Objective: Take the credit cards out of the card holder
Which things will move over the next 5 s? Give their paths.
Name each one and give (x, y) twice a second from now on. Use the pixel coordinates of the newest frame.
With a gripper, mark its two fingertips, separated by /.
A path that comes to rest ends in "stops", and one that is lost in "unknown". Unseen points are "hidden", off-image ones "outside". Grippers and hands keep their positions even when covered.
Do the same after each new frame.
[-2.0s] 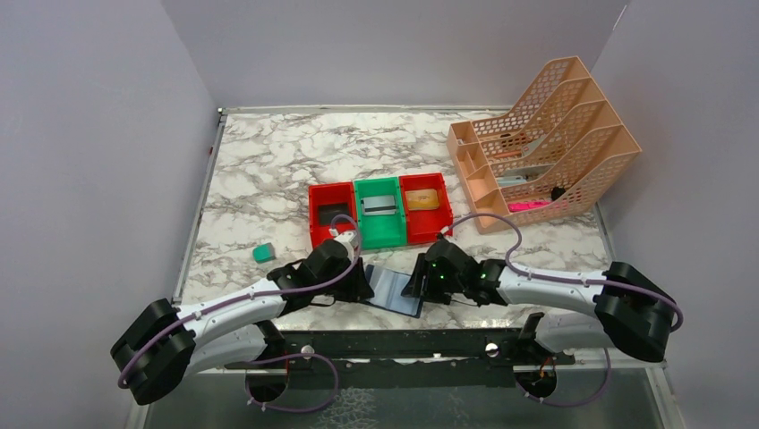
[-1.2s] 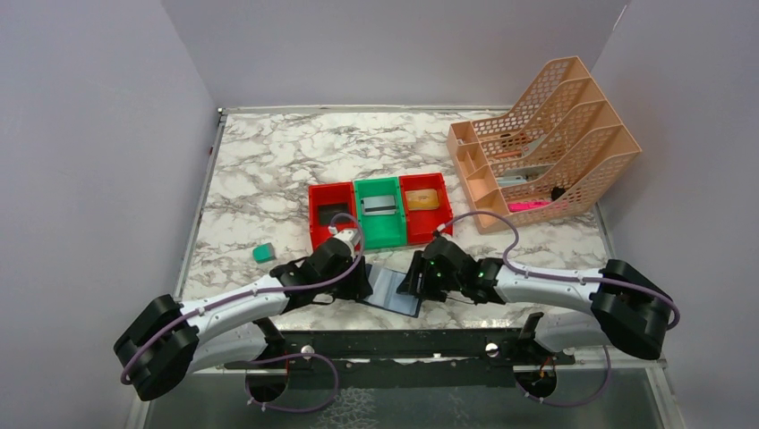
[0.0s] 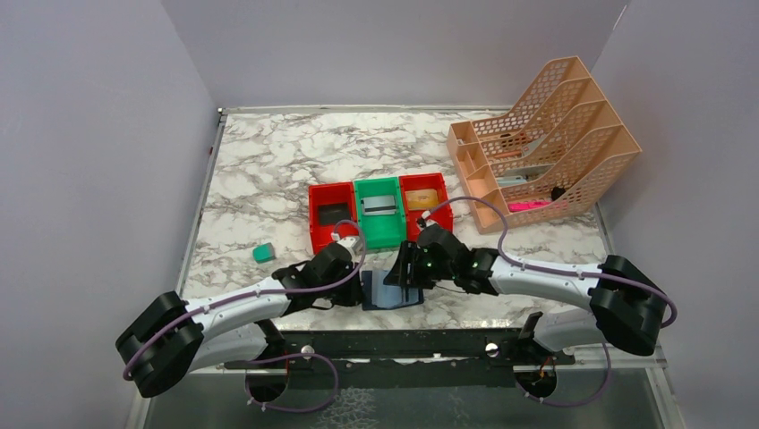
robot's left gripper: (364, 298)/(366, 298) (369, 298)/(371, 298) (372, 298)/(373, 298) (369, 294)/(372, 294) (379, 279)/(387, 281) (381, 294)/(382, 294) (383, 294)/(383, 294) (384, 293)/(384, 293) (381, 293)/(382, 294) (388, 277)/(399, 279) (394, 286)/(398, 286)
robot's right gripper: (385, 282)/(400, 284) (391, 284)/(407, 287) (384, 280)/(402, 281) (381, 280)/(398, 281) (398, 278)/(411, 280) (395, 281)/(406, 283) (394, 287)/(403, 289) (401, 289)/(401, 289) (407, 289)/(407, 289) (408, 289)/(411, 291) (409, 283)/(413, 287)

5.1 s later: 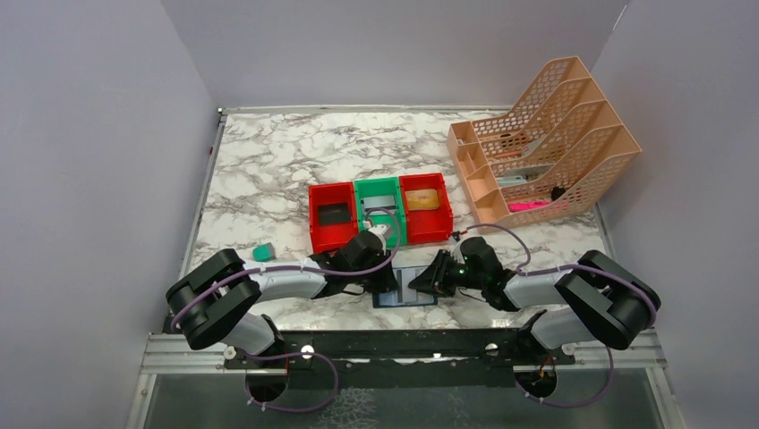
grey card with black stripe: (410, 286) (410, 286) (408, 286) (409, 286) (411, 286) (415, 278) (420, 270) (419, 253) (417, 244) (405, 227) (390, 206)
robot's left gripper: (394, 286)/(397, 286) (391, 286)/(394, 286) (388, 286)/(391, 287) (389, 286)/(391, 287) (389, 286)/(392, 287) (385, 285)/(393, 287) (370, 264)/(391, 268) (319, 229)/(355, 233) (287, 218)/(326, 220) (240, 210)/(276, 199) (242, 224)/(277, 212)
robot's right gripper: (410, 284)/(413, 286) (410, 286)/(410, 286) (407, 286)/(409, 288) (407, 286)/(409, 288) (410, 287)/(410, 287) (415, 279)/(415, 279) (421, 274)/(421, 274) (421, 257)/(421, 257) (420, 248)/(420, 248) (414, 231)/(414, 231) (398, 208)/(398, 208)

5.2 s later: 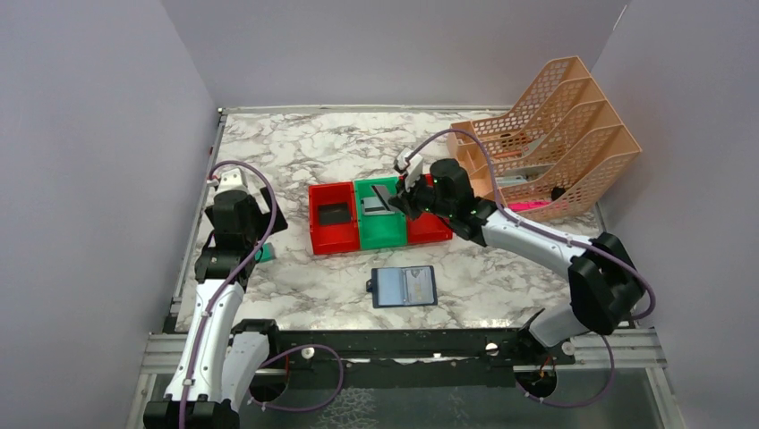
robot's left gripper: (242, 223)/(277, 211) (243, 223)/(278, 211) (245, 223)/(279, 211) (246, 223)/(281, 211) (247, 222)/(281, 211) (248, 222)/(282, 211) (252, 221)/(286, 211) (263, 218)/(296, 212) (326, 220)/(356, 227) (385, 258)/(409, 267) (399, 283)/(415, 288)
robot's right gripper: (388, 201)/(388, 201) (384, 203)/(384, 203) (383, 200)/(383, 200) (381, 196)/(381, 196) (377, 201)/(377, 199) (378, 209)/(379, 205) (386, 207)/(389, 202) (431, 243)/(443, 242) (425, 260)/(452, 263) (421, 273)/(438, 276) (421, 281)/(432, 283)

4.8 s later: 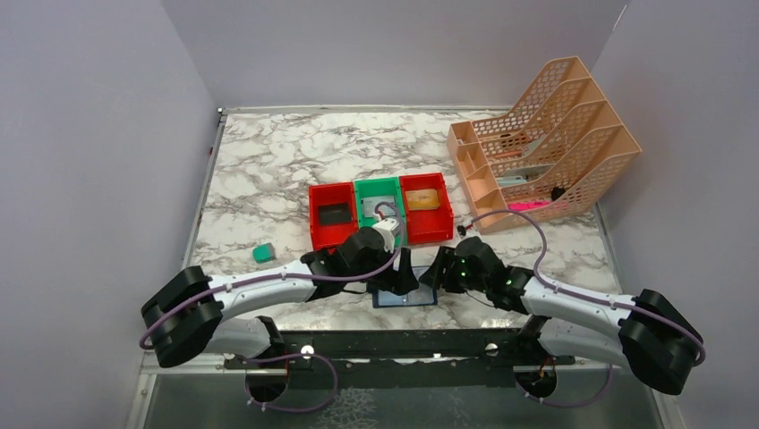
robot's left gripper: (398, 276)/(418, 284) (401, 286)/(413, 289) (399, 285)/(406, 287) (401, 285)/(406, 286) (403, 285)/(403, 285) (398, 285)/(398, 285) (394, 286)/(404, 286) (395, 286)/(400, 285) stops
robot's right gripper: (421, 278)/(434, 281) (421, 281)/(429, 282) (418, 275)/(425, 277) (417, 279)/(423, 280) (416, 279)/(423, 281) (413, 277)/(419, 279) (410, 276)/(416, 278) (408, 275)/(414, 277) (412, 279)/(418, 282) (415, 283)/(420, 285) (409, 278)/(415, 279)

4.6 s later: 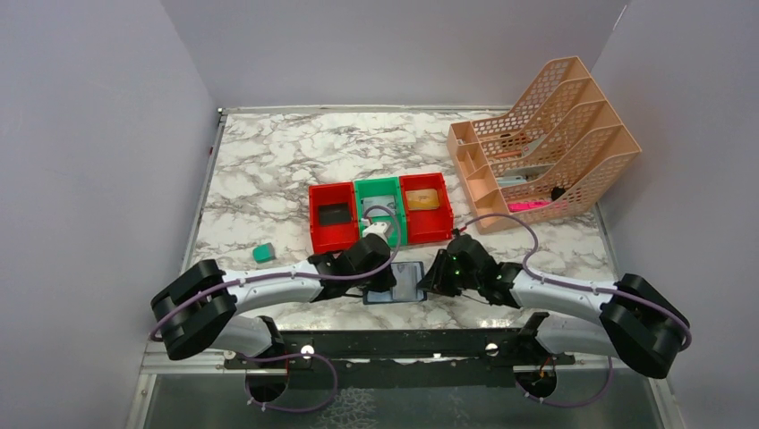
silver patterned card: (406, 281) (405, 281) (403, 281) (401, 281) (399, 282) (392, 283) (386, 283) (383, 281) (377, 275) (371, 270) (369, 268)
robot's left gripper: (395, 281)/(395, 281) (395, 282)/(395, 282) (387, 281)/(387, 281) (384, 283)/(384, 283) (381, 285)/(384, 286) (381, 285)/(390, 284) (378, 284)/(383, 284) (376, 287)/(384, 286) (386, 283)/(386, 283) (369, 274)/(369, 274) (367, 273)/(367, 273)
robot's right gripper: (418, 285)/(424, 287) (409, 281)/(414, 282) (407, 280)/(412, 282) (405, 278)/(411, 279) (398, 279)/(404, 280) (394, 281)/(400, 283) (394, 281)/(400, 283) (394, 281)/(400, 283) (395, 280)/(401, 282) (401, 276)/(411, 278) (399, 265)/(409, 265)

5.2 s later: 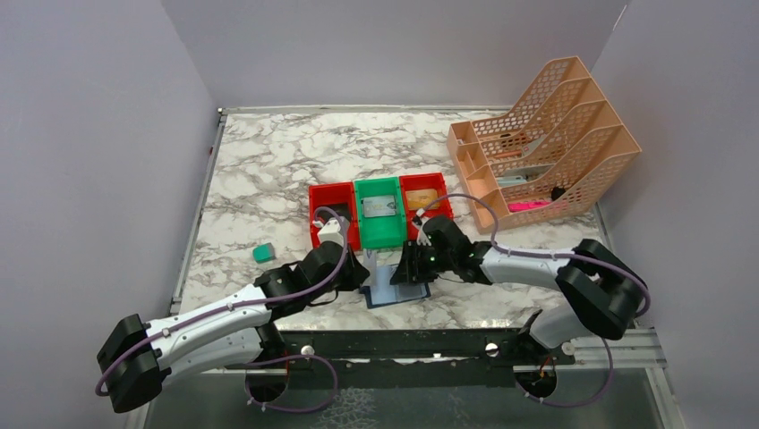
silver patterned card: (369, 268) (370, 266) (374, 263) (383, 259) (389, 258) (389, 260) (390, 261) (394, 251) (402, 231) (400, 210) (388, 199)
robot's left gripper: (368, 271)/(368, 271) (367, 271)/(367, 271) (364, 255)/(364, 255) (380, 265)/(380, 265) (384, 263)/(384, 263) (385, 265)/(385, 265) (383, 267)/(385, 267) (361, 247)/(385, 247) (309, 223)/(345, 222) (269, 227)/(304, 221) (262, 220)/(299, 213)
robot's right gripper: (391, 282)/(400, 281) (397, 259)/(411, 257) (420, 248)/(442, 247) (401, 266)/(408, 266) (393, 267)/(396, 267) (391, 264)/(392, 264) (392, 264)/(392, 264) (398, 262)/(398, 262) (412, 251)/(412, 251) (400, 209)/(400, 209) (385, 199)/(385, 199)

